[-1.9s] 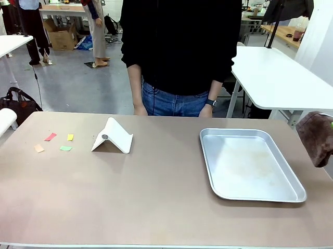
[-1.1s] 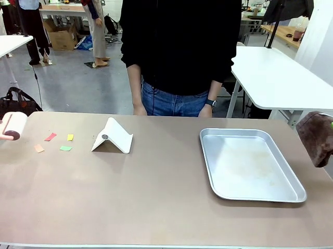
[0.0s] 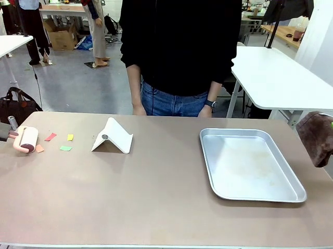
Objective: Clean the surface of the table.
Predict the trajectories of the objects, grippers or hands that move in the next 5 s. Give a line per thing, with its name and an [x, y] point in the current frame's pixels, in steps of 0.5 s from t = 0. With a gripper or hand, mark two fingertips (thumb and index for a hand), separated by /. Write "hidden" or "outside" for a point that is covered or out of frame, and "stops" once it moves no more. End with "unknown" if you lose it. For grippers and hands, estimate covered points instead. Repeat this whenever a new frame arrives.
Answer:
pink lint roller with black handle: [14, 136] [18, 135] [25, 134] [37, 132] [51, 130] [59, 129] [47, 126] [18, 120] [4, 121] stops
red paper scrap: [50, 137] [50, 137] [50, 137] hidden [67, 126] [79, 125] [66, 123] [34, 115] [2, 112] hidden hidden
orange paper scrap: [39, 148] [40, 148] [40, 148] hidden [73, 139] [81, 142] [70, 138] [41, 127] [9, 123] [2, 123] [3, 124]
green paper scrap: [66, 148] [66, 148] [66, 148] [66, 148] [67, 148] [69, 146] [62, 146] [35, 141] [5, 140] [1, 142] [2, 142]
robot's left gripper: outside outside [6, 125]/[4, 130] [20, 124]/[18, 128] [37, 123]/[34, 126] [46, 121]/[43, 125] [38, 120]/[35, 124] outside outside outside outside

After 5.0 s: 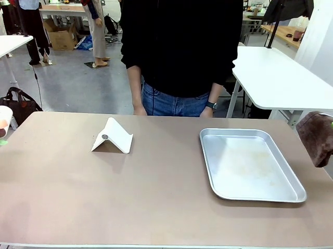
pink lint roller with black handle: [2, 121] [2, 121] [2, 120] [3, 119] [5, 110] [26, 94] [70, 95] [99, 105] [105, 110] [106, 116] [111, 123]
brown cloth: [318, 136] [318, 136] [318, 135] [318, 134] [299, 127] [245, 117] [199, 123] [184, 127] [182, 128] [179, 134] [175, 143]
red paper scrap: hidden hidden hidden hidden [7, 100] [45, 87] [92, 91] [119, 102] [124, 107] [124, 113] [127, 120]
orange paper scrap: [3, 124] [3, 124] [4, 123] [5, 122] [13, 113] [52, 103] [99, 106] [125, 117] [130, 121] [130, 128] [132, 135]
green paper scrap: [2, 142] [2, 142] [3, 141] [3, 140] [10, 131] [46, 120] [93, 121] [118, 131] [123, 135] [122, 141] [123, 146]
hand on the right: [199, 126]/[202, 134] [198, 126]/[201, 134] [198, 125]/[201, 133] [197, 125]/[200, 133] [197, 124]/[200, 133] [197, 123]/[200, 132] [196, 122]/[199, 130] [194, 120]/[198, 129] [195, 120]/[198, 128] [196, 121]/[200, 129] [198, 121]/[201, 129]
robot's left gripper: outside outside outside outside outside outside [58, 85]/[56, 91] [90, 96]/[88, 101] [92, 99]/[90, 104] [94, 104]/[91, 109] [101, 110]/[98, 114]
robot's right gripper: [331, 129]/[332, 127] [331, 129]/[332, 127] [331, 129]/[332, 127] [331, 129]/[332, 127] [310, 119]/[311, 117] [245, 109]/[245, 107] [199, 116]/[199, 114] [182, 125]/[182, 124] [184, 124]/[183, 122] [180, 126]/[180, 124] [175, 137]/[174, 136]

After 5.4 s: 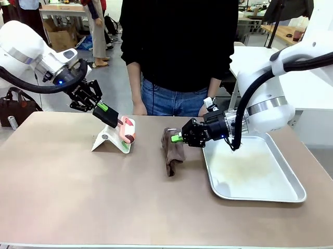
pink lint roller with black handle: [116, 123] [115, 127] [115, 129] stops
brown cloth: [173, 149] [174, 151] [174, 151] [174, 151] [175, 151] [176, 151] [178, 154] [181, 158] [186, 159] stops
red paper scrap: [129, 122] [127, 126] [129, 129] stops
green paper scrap: [125, 145] [122, 149] [120, 152] stops
robot's left gripper: [107, 111]/[104, 115] [107, 115]/[103, 118] [108, 117]/[104, 120] [108, 118]/[104, 121] [108, 118]/[104, 121] [108, 118]/[104, 121] [108, 119]/[104, 122] [111, 117]/[98, 126] [110, 115]/[95, 126] [104, 102]/[90, 116] [68, 98]/[63, 116]
robot's right gripper: [173, 142]/[172, 140] [175, 144]/[174, 142] [175, 144]/[174, 142] [174, 144]/[173, 142] [175, 144]/[174, 142] [175, 144]/[174, 142] [181, 150]/[180, 149] [190, 154]/[177, 142] [192, 153]/[180, 143] [202, 139]/[185, 133] [210, 133]/[198, 120]

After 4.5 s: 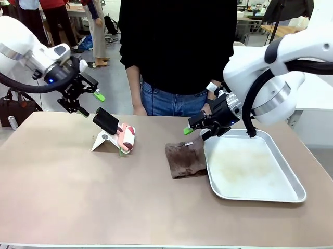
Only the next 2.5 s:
robot's left gripper: [104, 102]/[90, 116] [68, 98]/[63, 116] [0, 113]/[12, 137] outside outside outside
robot's right gripper: [202, 139]/[185, 133] [210, 133]/[198, 120] [259, 142]/[265, 119] [291, 148]/[301, 124] stops

